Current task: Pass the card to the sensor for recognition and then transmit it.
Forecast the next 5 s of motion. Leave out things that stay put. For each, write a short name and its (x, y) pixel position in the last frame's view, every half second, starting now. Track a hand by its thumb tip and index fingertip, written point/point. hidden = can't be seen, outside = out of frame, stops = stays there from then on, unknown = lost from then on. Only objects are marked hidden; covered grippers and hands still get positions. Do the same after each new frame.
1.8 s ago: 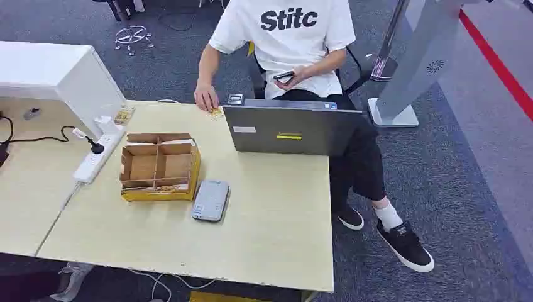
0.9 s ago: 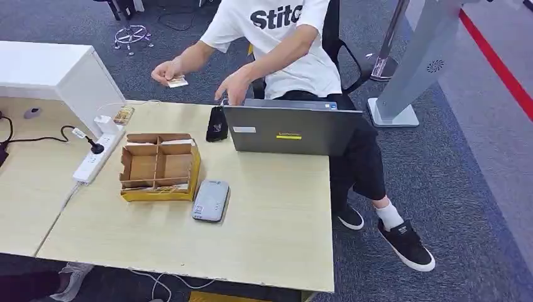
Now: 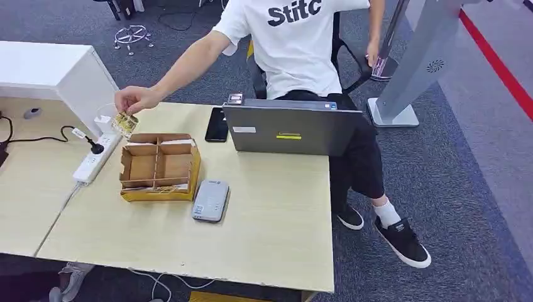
gold card: (125, 124) (131, 135) (137, 145) (142, 154) hidden hidden hidden hidden hidden hidden hidden
human hand on the left: (129, 113)/(122, 113) (138, 121)/(130, 124) (148, 130)/(138, 134) (155, 135)/(145, 140) (155, 124)/(148, 129) (156, 114)/(151, 118) (173, 109)/(169, 113) (205, 111)/(200, 117) (200, 110)/(199, 116) (199, 110)/(196, 114) (192, 115)/(188, 119)
human hand on the right: (368, 57)/(371, 67) (366, 59)/(364, 65) (363, 60)/(358, 63) (361, 62)/(353, 61) (361, 61)/(352, 61) (361, 61)/(352, 60) (360, 61)/(352, 61) (360, 61)/(353, 63) (360, 63)/(355, 66) (353, 70)/(358, 76) (350, 79)/(361, 86)
five-fingered robot hand: outside outside outside (145, 182)/(112, 140) (156, 172)/(137, 144) (167, 163)/(162, 147) (184, 162)/(186, 155) (206, 176)/(208, 170) (214, 192)/(217, 187) (212, 186)/(215, 181) (201, 175)/(203, 169)

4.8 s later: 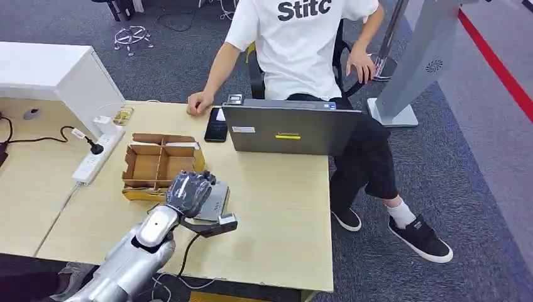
gold card: hidden hidden hidden hidden (172, 94) (184, 128) stops
human hand on the left: (199, 110)/(195, 113) (182, 122)/(177, 126) (167, 128)/(163, 137) (160, 113)/(162, 128) (158, 95)/(159, 101) (180, 123)/(174, 126) (181, 120)/(177, 124) (182, 119)/(177, 124) (182, 119)/(177, 124) (182, 119)/(178, 124) (180, 126)/(173, 129)
human hand on the right: (348, 74)/(361, 82) (353, 85)/(362, 92) (358, 93)/(365, 101) (361, 91)/(367, 99) (351, 75)/(359, 84) (325, 2)/(323, 14) outside outside outside outside outside
five-fingered robot hand: (211, 183)/(213, 178) (187, 163)/(188, 157) (168, 148)/(168, 140) (170, 153)/(169, 137) (181, 174)/(179, 130) (205, 199)/(208, 154) (200, 206)/(210, 164) (186, 206)/(196, 165) (179, 205)/(191, 165) (176, 200)/(185, 159) (174, 194)/(182, 163)

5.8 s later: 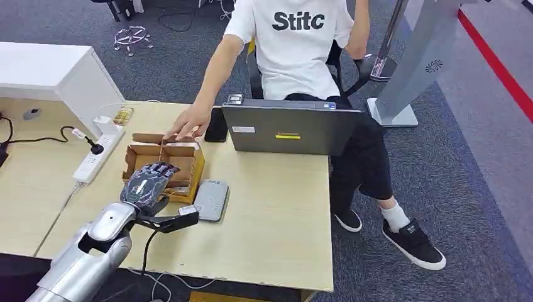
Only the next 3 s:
gold card: hidden hidden (151, 127) (147, 123) (155, 112) (176, 123) (183, 127)
human hand on the left: (178, 138)/(164, 138) (174, 134)/(158, 129) (170, 130)/(153, 120) (159, 121)/(151, 124) (161, 107)/(155, 106) (178, 115)/(171, 118) (187, 118)/(179, 122)
five-fingered robot hand: (171, 185)/(178, 169) (161, 159)/(165, 147) (151, 133)/(152, 124) (147, 124)/(148, 116) (153, 135)/(149, 98) (148, 143)/(120, 94) (128, 153)/(51, 113)

